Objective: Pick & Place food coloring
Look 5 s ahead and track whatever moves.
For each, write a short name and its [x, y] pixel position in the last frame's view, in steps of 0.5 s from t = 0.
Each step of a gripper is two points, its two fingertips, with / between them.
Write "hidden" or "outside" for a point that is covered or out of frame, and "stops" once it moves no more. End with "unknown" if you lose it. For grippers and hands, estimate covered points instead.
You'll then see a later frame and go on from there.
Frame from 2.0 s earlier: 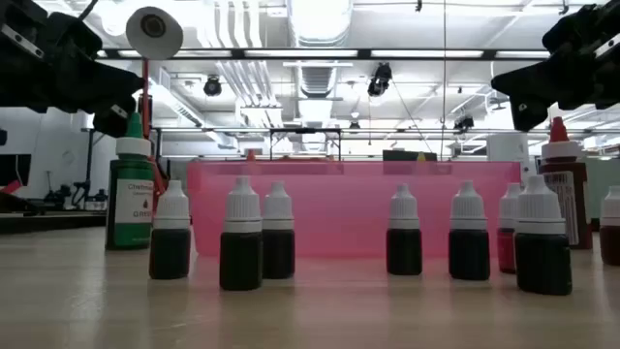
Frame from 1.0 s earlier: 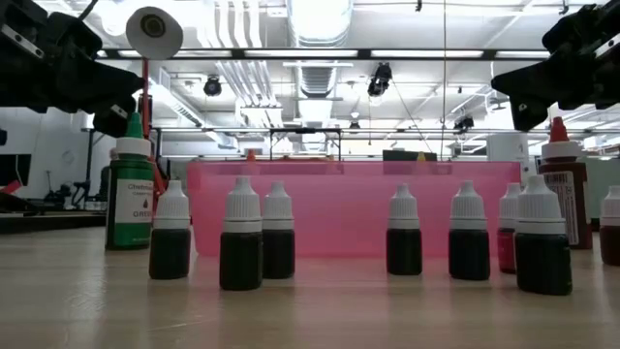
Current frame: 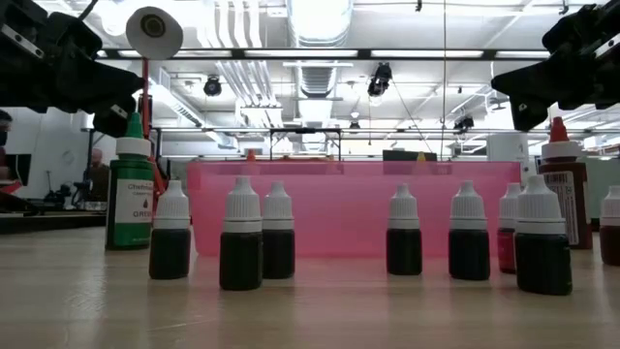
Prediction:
robot's right gripper: [493, 84]/[493, 84] [493, 84]/[493, 84] [493, 84]/[493, 84] [493, 84]/[493, 84] [492, 83]/[492, 83] [492, 82]/[492, 82] [492, 69]/[492, 69] outside outside outside outside

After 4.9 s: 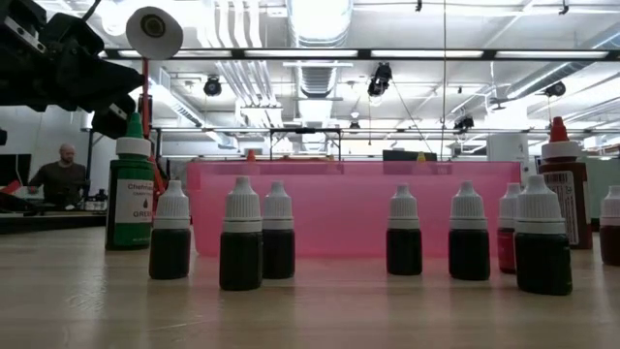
robot's right gripper: outside outside outside outside [501, 1]/[501, 1] [555, 13]/[555, 13] [577, 26]/[565, 32] [584, 23]/[540, 45] [567, 44]/[519, 71] [564, 67]/[518, 91] [580, 111]/[530, 128]

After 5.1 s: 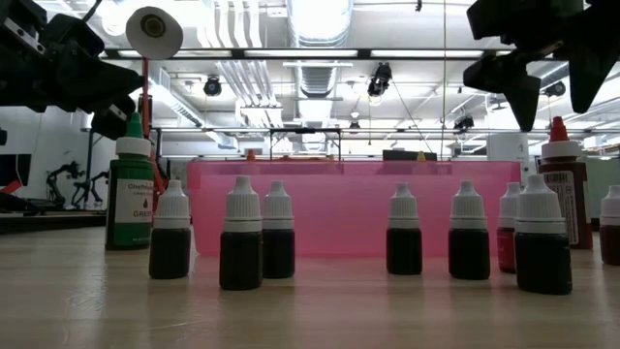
large red food coloring bottle: [565, 189] [565, 189] [565, 189] [565, 189] [565, 189] [545, 161] [513, 113] [466, 99] [423, 119] [381, 145] [346, 170]
robot's right gripper: [579, 113]/[529, 129] [594, 122]/[534, 139] [593, 146]/[535, 158] [588, 153]/[538, 162] [577, 157]/[550, 162] [578, 138]/[554, 143] [527, 79]/[509, 88] [475, 61]/[459, 70] [406, 72]/[394, 79] [357, 104]/[348, 109] [361, 145]/[351, 148]

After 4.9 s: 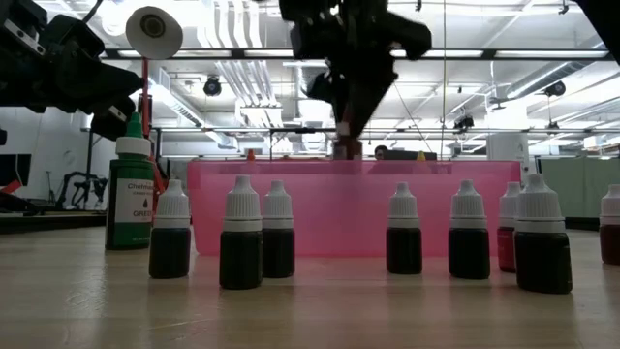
large red food coloring bottle: [347, 166] [344, 186] [348, 193] stops
robot's right gripper: [356, 136]/[347, 140] [351, 158]/[343, 160] [357, 168]/[348, 170] [358, 169]/[346, 171] [357, 158]/[341, 161] [367, 85]/[351, 93] [394, 77]/[376, 86] [387, 91]/[371, 97] [381, 117]/[372, 123] [385, 126]/[382, 131] [420, 135]/[412, 140]

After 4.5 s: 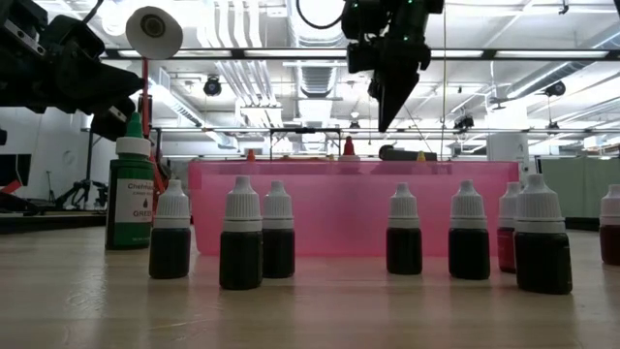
robot's right gripper: [385, 126]/[382, 131] [420, 135]/[412, 140] [427, 145]/[417, 150] [386, 124]/[380, 131] [346, 125]/[342, 131] [331, 136]/[328, 143] [332, 147]/[327, 153] [330, 160]/[325, 164] [329, 168]/[325, 171] [328, 172]/[325, 174] [327, 174]/[324, 176]

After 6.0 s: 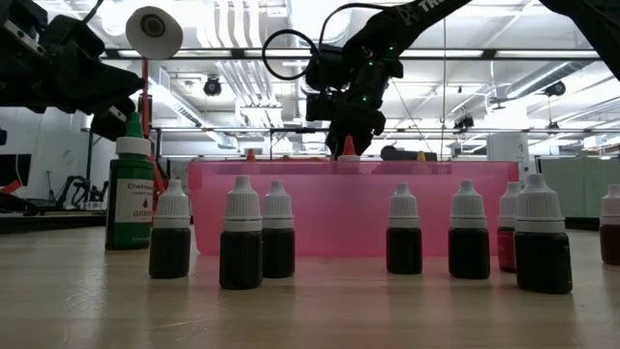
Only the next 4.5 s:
large orange food coloring bottle: [330, 195] [330, 195] [333, 179] [356, 133] [384, 107] [392, 123] [390, 149] [388, 175] [385, 182] [382, 188]
robot's right gripper: [332, 180]/[329, 182] [329, 178]/[327, 179] [332, 168]/[330, 169] [357, 106]/[354, 109] [388, 65]/[380, 71] [394, 104]/[386, 108] [387, 139]/[380, 141] [388, 149]/[382, 152] [385, 156]/[379, 159] [382, 160]/[376, 162]

